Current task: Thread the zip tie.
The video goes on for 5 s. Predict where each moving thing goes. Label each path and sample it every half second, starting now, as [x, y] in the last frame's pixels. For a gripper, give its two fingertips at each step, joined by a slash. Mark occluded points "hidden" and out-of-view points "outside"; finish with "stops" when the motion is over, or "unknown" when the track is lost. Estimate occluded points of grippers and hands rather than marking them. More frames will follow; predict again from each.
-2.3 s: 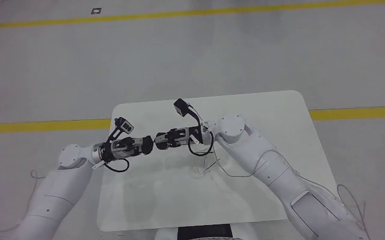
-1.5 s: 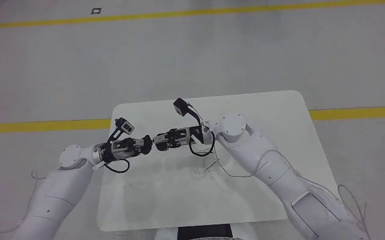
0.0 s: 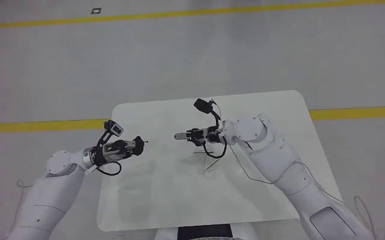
black zip tie: [138, 143] [143, 143] [148, 144] [152, 143] [155, 141] [158, 138] stops
robot's left gripper: [144, 143]/[144, 143] [146, 144]/[146, 144] [157, 144]/[157, 144] [160, 141]/[160, 141] [165, 138]/[165, 137] stops
robot's right gripper: [174, 137]/[196, 140] [181, 143]/[206, 142] [193, 159]/[221, 149] [189, 163]/[217, 151] [188, 164]/[216, 153] [188, 161]/[217, 154] [186, 163]/[215, 155] [195, 160]/[209, 156] [198, 161]/[206, 159] [200, 162]/[207, 160] [202, 162]/[206, 161]

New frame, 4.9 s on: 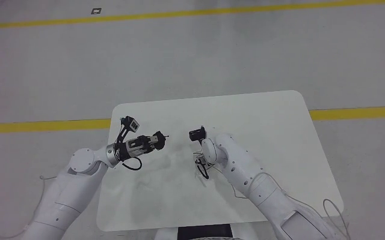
black zip tie: [203, 161] [202, 161] [203, 158] [201, 151] [196, 146] [183, 134] [174, 126] [173, 119] stops
robot's right gripper: [200, 163]/[208, 160] [204, 161]/[205, 161] [204, 157]/[205, 157] [202, 154]/[202, 154] [196, 152]/[196, 152] [180, 136]/[180, 136] [174, 129]/[174, 129] [172, 121]/[172, 121] stops

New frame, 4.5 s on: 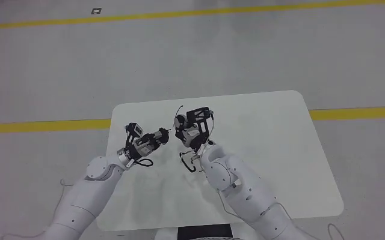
black zip tie: [175, 116] [174, 118] [173, 118] [173, 118] [183, 110] [186, 111] [186, 112] [184, 114] [181, 117] [177, 119] [176, 120]
robot's right gripper: [174, 119]/[175, 119] [173, 121]/[173, 121] [171, 121]/[172, 121] [172, 121]/[172, 121] [181, 113]/[182, 113] [184, 114]/[185, 113] [185, 115]/[185, 115] [184, 117]/[184, 117] [179, 121]/[179, 121] [174, 124]/[175, 123] [174, 124]/[174, 124]

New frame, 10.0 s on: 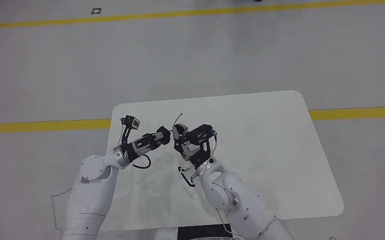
black zip tie: [164, 132] [164, 132] [164, 133] [164, 132] [163, 131] [159, 128] [155, 125] [152, 121] [153, 122] stops
black zip tie: [174, 124] [173, 125] [173, 125] [174, 126] [173, 126] [169, 121] [164, 115] [159, 109] stops
robot's left gripper: [169, 132]/[169, 132] [169, 132]/[169, 132] [169, 132]/[169, 132] [169, 132]/[169, 132] [169, 132]/[169, 132] [162, 123]/[162, 123] [159, 118]/[158, 118] [157, 119]/[157, 119] [156, 118]/[156, 117] [160, 120]/[160, 120] [160, 120]/[160, 120]
robot's right gripper: [173, 127]/[173, 127] [172, 128]/[173, 128] [172, 129]/[172, 129] [167, 131]/[182, 123] [165, 142]/[198, 119] [169, 138]/[200, 110] [171, 139]/[198, 112] [169, 136]/[196, 109] [165, 136]/[194, 108] [164, 130]/[184, 109] [163, 126]/[174, 115]

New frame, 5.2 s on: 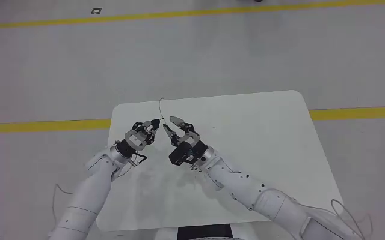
black zip tie: [160, 110] [160, 110] [160, 110] [159, 113] [162, 116] [165, 118] [169, 119] [172, 119] stops
robot's right gripper: [163, 125]/[172, 116] [162, 123]/[168, 116] [163, 121]/[166, 118] [165, 119]/[166, 118] [169, 119]/[170, 119] [175, 119]/[175, 119] [178, 119]/[178, 119] [182, 118]/[182, 118] [184, 118]/[185, 118] [186, 119]/[186, 119] [188, 119]/[189, 118]

